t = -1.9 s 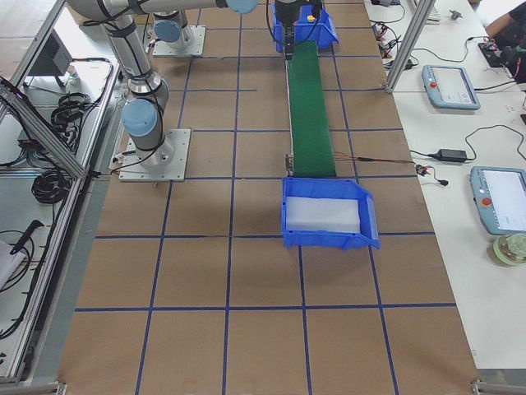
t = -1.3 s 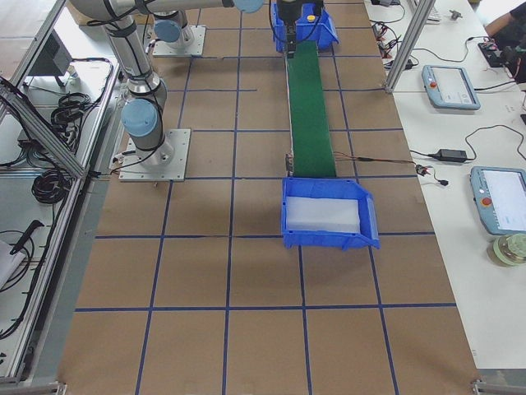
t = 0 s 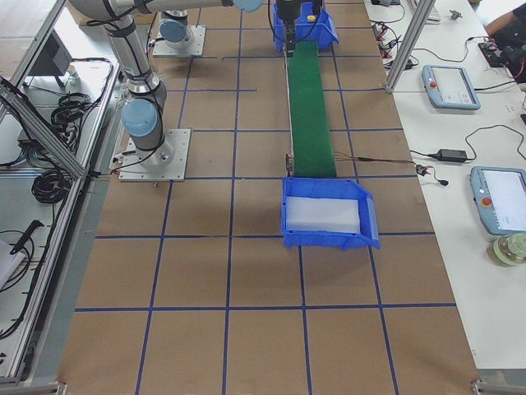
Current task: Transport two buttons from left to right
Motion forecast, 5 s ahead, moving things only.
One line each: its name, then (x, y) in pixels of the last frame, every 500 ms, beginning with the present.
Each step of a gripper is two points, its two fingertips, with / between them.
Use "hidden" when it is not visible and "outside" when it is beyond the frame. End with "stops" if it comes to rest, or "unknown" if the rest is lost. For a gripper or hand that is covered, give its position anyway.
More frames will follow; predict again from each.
robot's left gripper: outside/(313, 8) outside/(309, 8) (302, 1)/(307, 10) (297, 8)/(304, 17) (294, 16)/(300, 24) (292, 23)/(299, 30) (291, 26)/(298, 33) (293, 28)/(296, 31) (297, 21)/(300, 24) (302, 9)/(306, 12) (302, 14)/(308, 17)

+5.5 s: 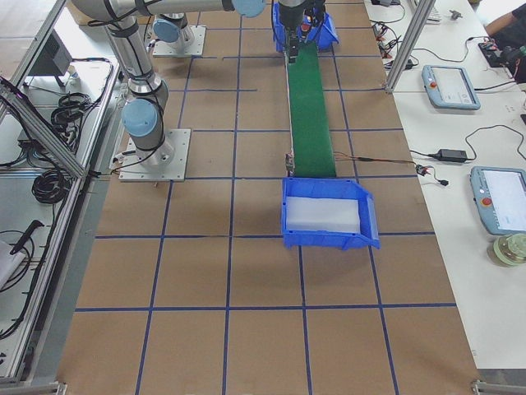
red push button: (305, 30) (305, 38) (305, 42) hidden hidden hidden hidden hidden (304, 55) stops
robot's left gripper: (302, 34)/(309, 36) (303, 44)/(309, 46) (299, 41)/(313, 45) (301, 23)/(317, 28) (307, 4)/(318, 12) (310, 12)/(316, 20) (309, 21)/(314, 29) (310, 26)/(313, 30) (311, 19)/(313, 22) (306, 6)/(309, 9) (303, 14)/(308, 17)
robot's right gripper: (288, 46)/(292, 63) (288, 47)/(291, 64) (288, 49)/(291, 66) (288, 71)/(297, 89) (284, 99)/(302, 116) (290, 116)/(314, 129) (299, 130)/(325, 137) (297, 146)/(322, 149) (301, 143)/(325, 144) stops

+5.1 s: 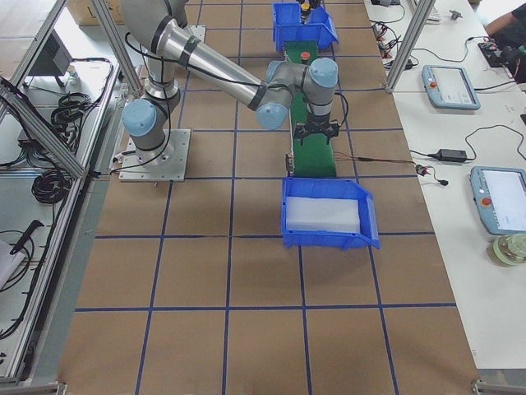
yellow push button: (305, 11) (306, 28) (307, 39) (304, 43) (303, 46) (304, 48) (304, 50) (304, 52) (305, 54) stops
robot's left gripper: (303, 16)/(308, 19) (304, 35)/(310, 37) (304, 43)/(311, 44) (301, 43)/(314, 47) (300, 28)/(316, 33) (291, 4)/(305, 11) outside outside outside stops

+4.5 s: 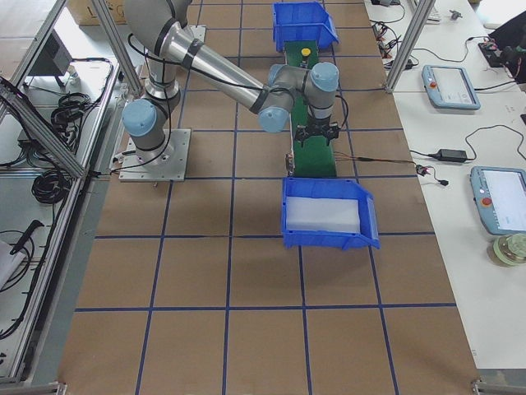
yellow push button: (305, 57) (305, 58) (305, 60) (306, 62) (306, 65) (306, 67) (307, 69) (307, 71) hidden hidden hidden

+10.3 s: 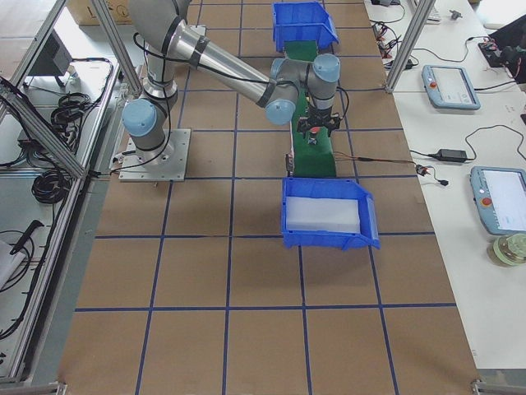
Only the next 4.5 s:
red push button: (313, 135) (315, 137) (316, 138) (320, 140) (327, 151) (326, 187) (323, 219) (319, 222) stops
yellow push button: (310, 103) (310, 105) (310, 107) (311, 110) (312, 113) (312, 115) (312, 118) (313, 121) (313, 123) hidden
robot's right gripper: (305, 138)/(328, 136) (304, 140)/(326, 139) (306, 143)/(323, 142) (315, 142)/(324, 141) (324, 155)/(334, 154) (320, 202)/(330, 202) (317, 223)/(327, 222) (314, 227)/(326, 227) (313, 214)/(340, 212) (326, 164)/(352, 160)

